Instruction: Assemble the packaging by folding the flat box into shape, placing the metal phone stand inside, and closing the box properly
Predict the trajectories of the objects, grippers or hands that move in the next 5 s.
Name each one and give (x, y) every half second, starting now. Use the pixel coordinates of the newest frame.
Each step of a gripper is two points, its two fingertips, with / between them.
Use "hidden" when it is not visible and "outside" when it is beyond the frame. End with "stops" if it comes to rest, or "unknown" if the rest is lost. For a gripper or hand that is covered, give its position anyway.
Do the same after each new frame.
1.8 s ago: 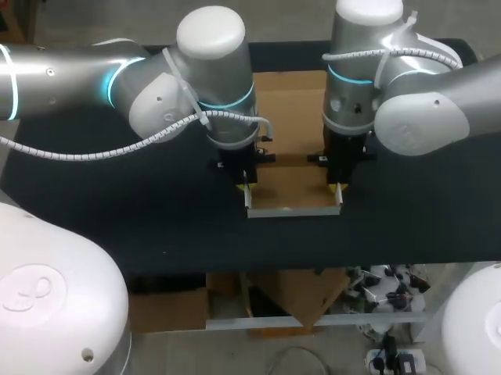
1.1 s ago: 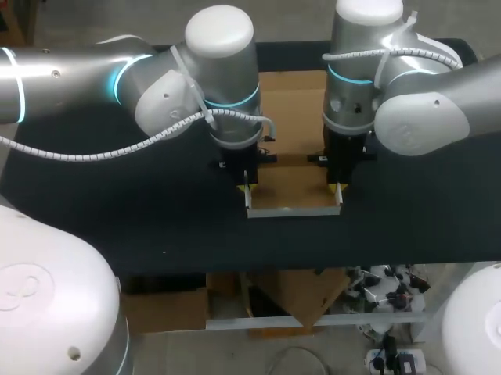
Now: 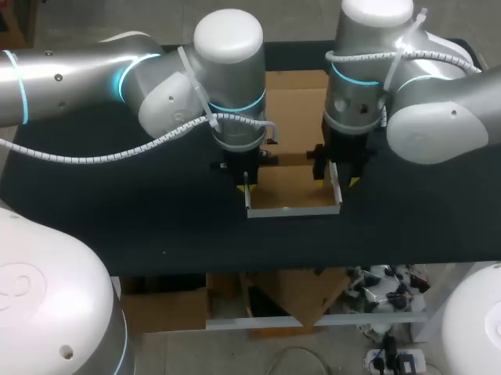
cardboard mailer box: (290, 143) (289, 144) (287, 145) (284, 146) (281, 146) (279, 146) (278, 146) (277, 146) (276, 145) (274, 144) (272, 142)
left gripper: (245, 192)/(250, 191) (243, 193)/(248, 192) (241, 194)/(245, 193) (237, 193)/(242, 193) (234, 193)/(238, 192) (232, 193)/(237, 192) (232, 193)/(236, 193) (231, 193)/(236, 193) (230, 192)/(235, 193) (228, 191)/(233, 192) (226, 189)/(232, 190)
right gripper: (321, 187)/(350, 186) (333, 190)/(364, 183) (344, 194)/(379, 181) (349, 197)/(379, 181) (361, 203)/(383, 180) (376, 210)/(392, 181) (387, 217)/(400, 186) (399, 224)/(409, 190) (400, 225)/(409, 190) (399, 224)/(407, 190) (396, 223)/(405, 189)

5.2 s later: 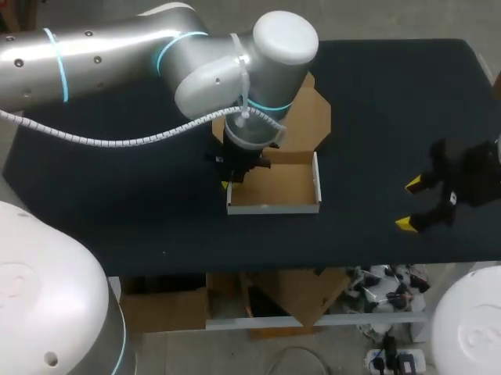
left gripper: (226, 189)/(232, 190) (221, 192)/(237, 195) (214, 188)/(253, 186) (209, 182)/(246, 190) (196, 173)/(218, 201) (168, 180)/(196, 207) (149, 185)/(185, 202) (131, 190)/(174, 197) (127, 191)/(173, 196) stops
right gripper: (395, 223)/(405, 188) (395, 222)/(405, 188) (396, 223)/(407, 188) (397, 221)/(410, 189) (402, 218)/(419, 190) (416, 209)/(438, 189) (429, 196)/(457, 186) (442, 182)/(476, 183) (444, 176)/(479, 180) (443, 171)/(479, 177) (440, 168)/(477, 177)

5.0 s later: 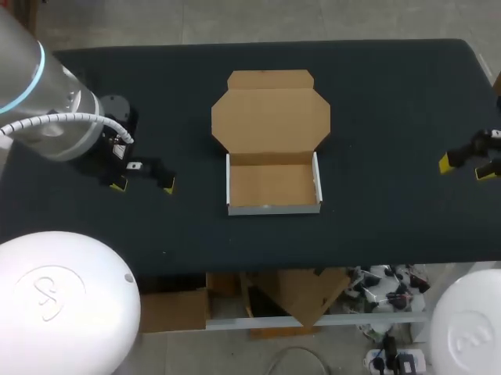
left gripper: (125, 191)/(171, 194) (116, 186)/(162, 188) (103, 173)/(147, 173) (91, 159)/(133, 158) (77, 153)/(118, 151) (67, 148)/(106, 145) (67, 146)/(106, 143) (67, 144)/(106, 142) (65, 141)/(104, 138) (64, 134)/(102, 132) (65, 126)/(103, 123)

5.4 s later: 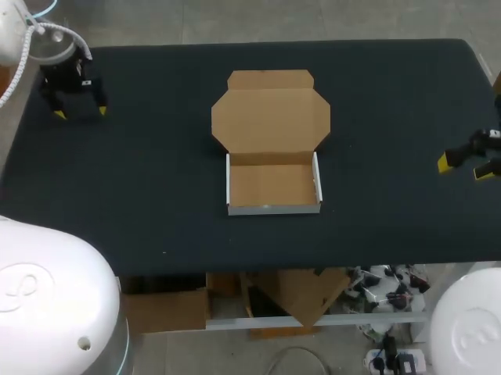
left gripper: (67, 120)/(103, 116) (69, 116)/(105, 111) (69, 114)/(104, 108) (67, 112)/(102, 107) (65, 110)/(100, 105) (66, 108)/(101, 103) (67, 107)/(102, 101) (66, 105)/(101, 100) (65, 103)/(99, 96) stops

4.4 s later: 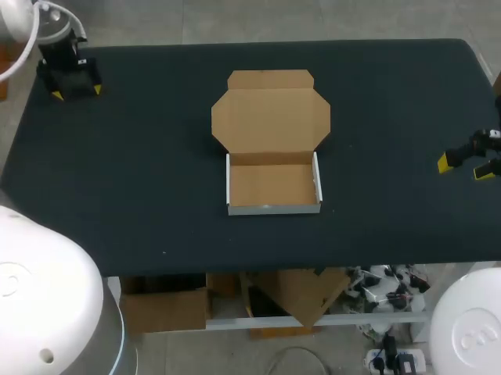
left gripper: (63, 101)/(98, 95) (62, 100)/(97, 94) (62, 98)/(97, 93) (62, 96)/(97, 90) (63, 94)/(97, 87) (62, 92)/(97, 87) (65, 91)/(92, 87) (66, 91)/(91, 87) (66, 91)/(90, 87) (65, 89)/(90, 85) (63, 88)/(88, 85)

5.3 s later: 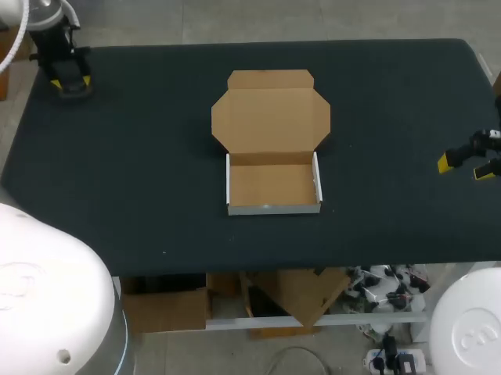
dark metal phone stand: (72, 81) (67, 88) (67, 99) (68, 108) (69, 118) (70, 127) (75, 131) (81, 134) (100, 141) (124, 148) (156, 155)
left gripper: (61, 88)/(87, 86) (56, 96)/(83, 94) (57, 107)/(84, 105) (57, 117)/(86, 115) (57, 125)/(87, 124) (56, 133)/(88, 132) (62, 136)/(94, 136) (68, 138)/(101, 140) (87, 143)/(120, 147) (110, 149)/(143, 155) (142, 152)/(175, 162)
right gripper: (438, 168)/(475, 176) (438, 168)/(475, 176) (444, 181)/(470, 169) (442, 192)/(459, 167) (427, 198)/(442, 170) (412, 204)/(424, 174) (405, 203)/(415, 173) (399, 200)/(409, 171) stops

